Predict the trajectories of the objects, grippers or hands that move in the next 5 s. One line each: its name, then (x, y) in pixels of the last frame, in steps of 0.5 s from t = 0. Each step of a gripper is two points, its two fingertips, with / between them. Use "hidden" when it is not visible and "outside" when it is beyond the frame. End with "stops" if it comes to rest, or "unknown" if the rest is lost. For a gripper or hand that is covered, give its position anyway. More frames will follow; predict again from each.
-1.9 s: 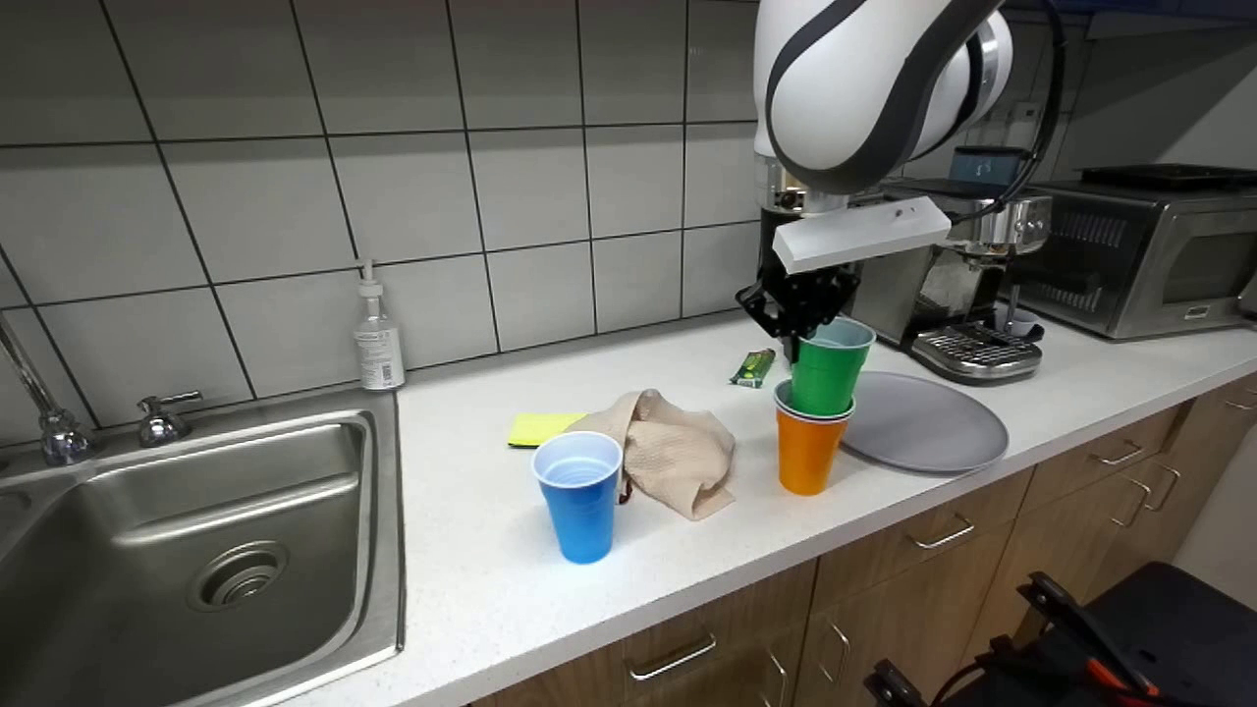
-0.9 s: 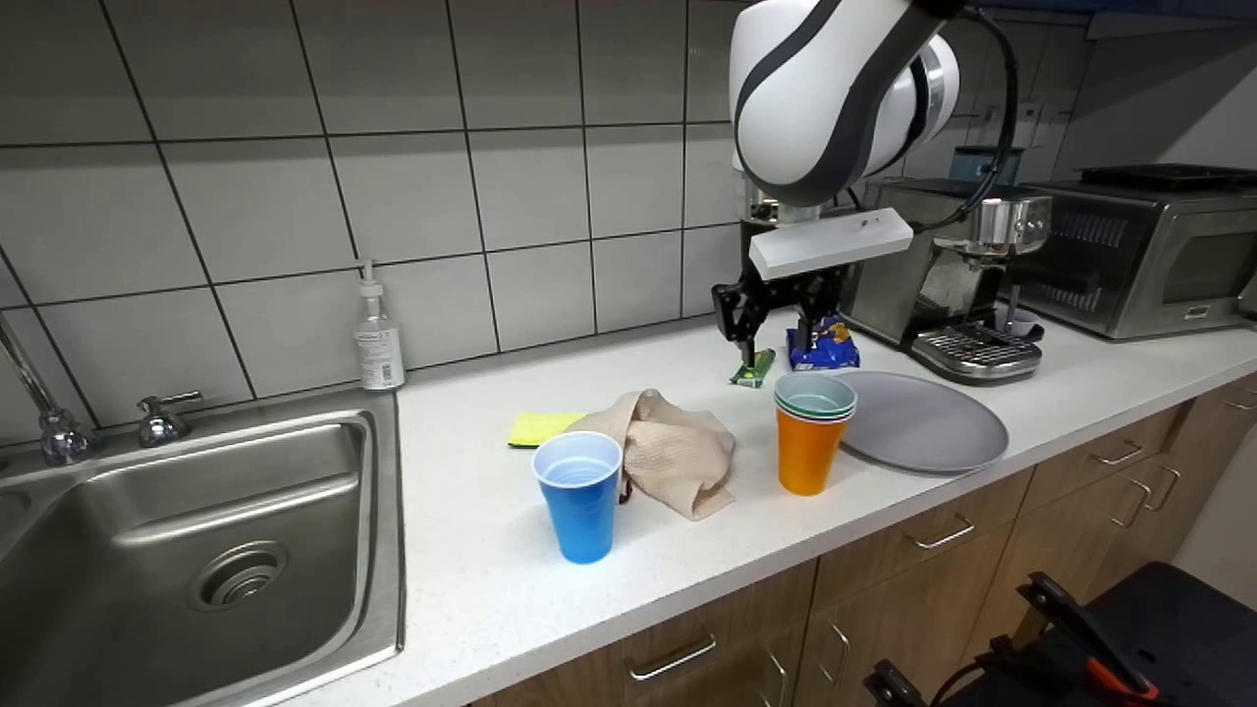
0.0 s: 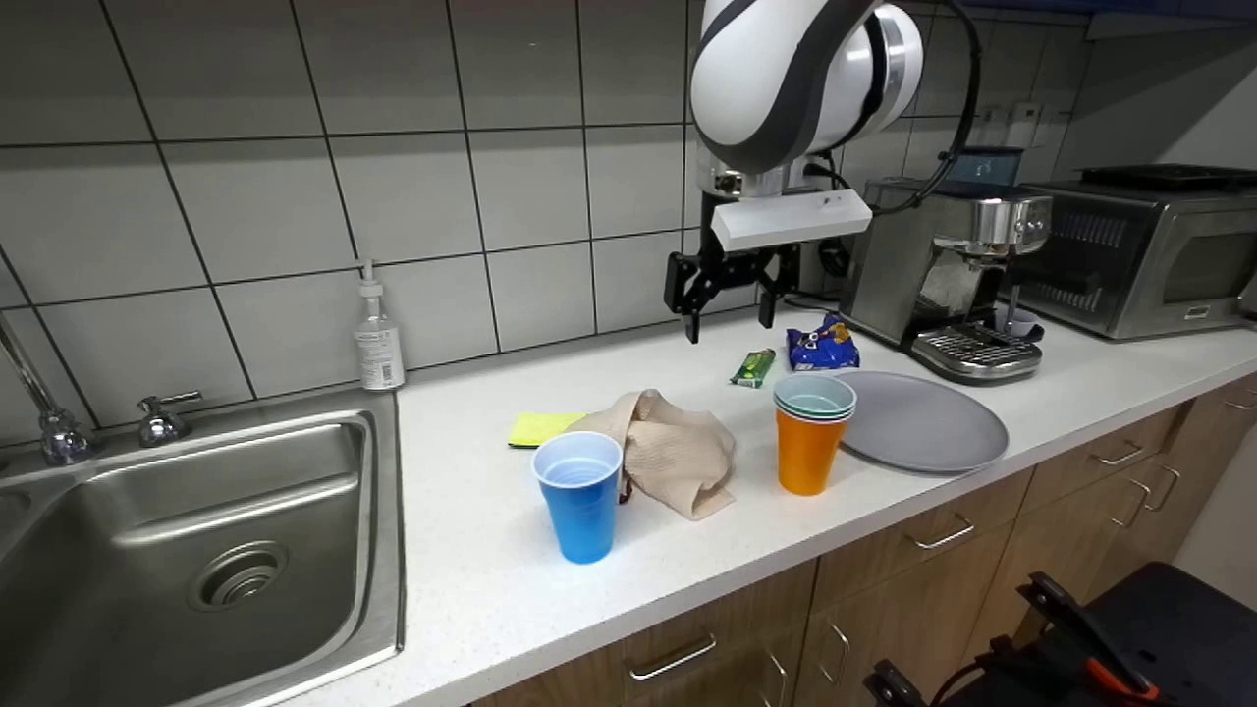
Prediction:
gripper: (761, 324)/(696, 340) (699, 327)/(631, 342) (660, 335)/(589, 350) (643, 353)/(574, 374) (636, 379)/(569, 407) (640, 400)/(574, 432) (647, 413)/(582, 446) (646, 423)/(581, 455) (644, 433)/(578, 464) (631, 451)/(599, 465) (614, 453)/(610, 454)

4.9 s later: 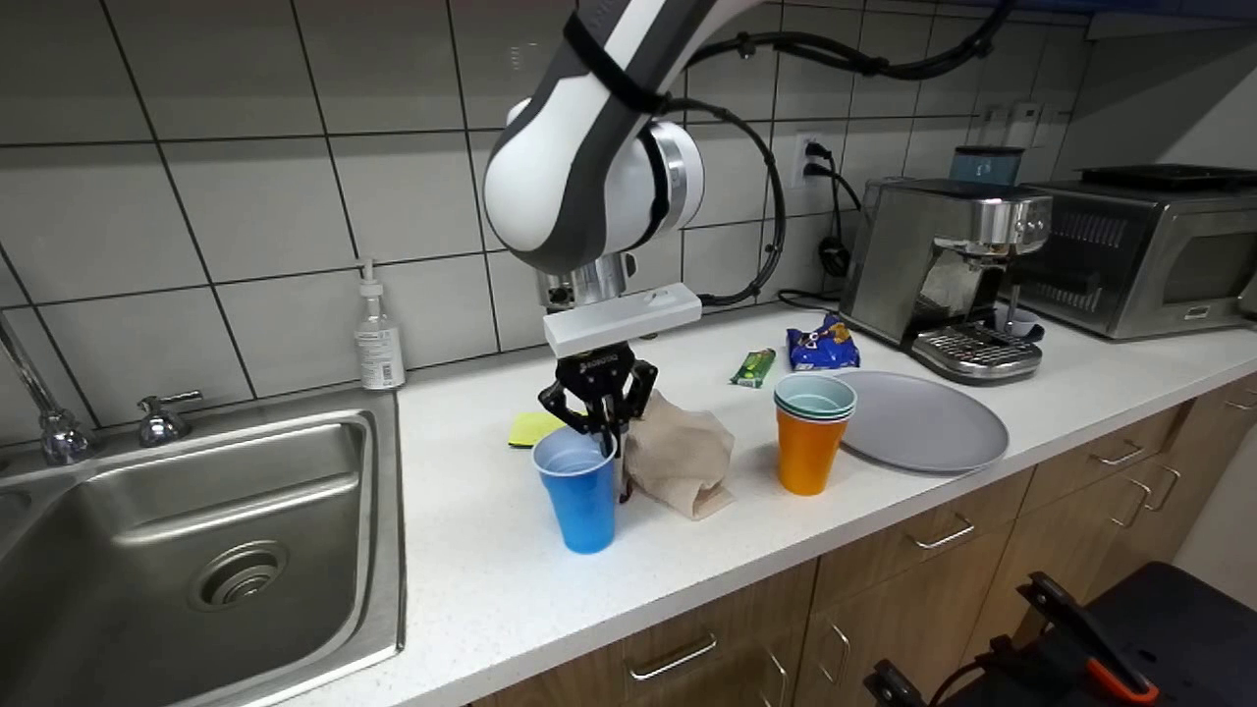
blue plastic cup: (579, 485) (565, 466) (557, 423) (573, 375) (607, 344) (650, 325) (703, 320) (744, 322) (771, 321) (792, 329) (811, 336)
gripper: (615, 455)/(611, 457) (605, 444)/(601, 445) (588, 402)/(584, 403) (609, 348)/(606, 348) (641, 316)/(638, 317) (689, 301)/(685, 302) (744, 296)/(740, 296) (785, 299)/(781, 299) (813, 298)/(809, 298) (835, 307)/(831, 308) (853, 313)/(849, 314)

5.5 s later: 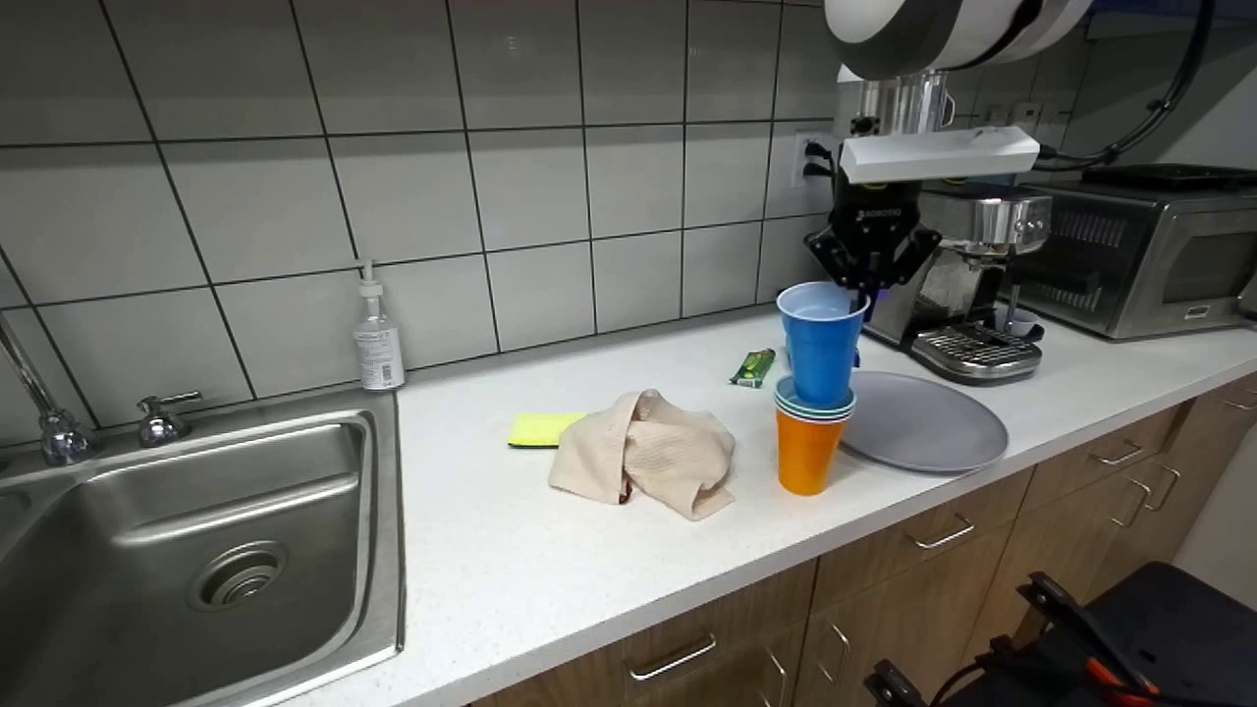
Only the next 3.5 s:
blue plastic cup: (821, 344) (826, 349) (827, 357) (820, 370) (815, 395) (811, 421) stops
gripper: (864, 319)/(860, 319) (870, 327)/(866, 327) (870, 336)/(866, 336) (863, 349)/(859, 350) (865, 357)/(844, 358) (885, 347)/(821, 352) (888, 340)/(813, 345) (886, 339)/(811, 344)

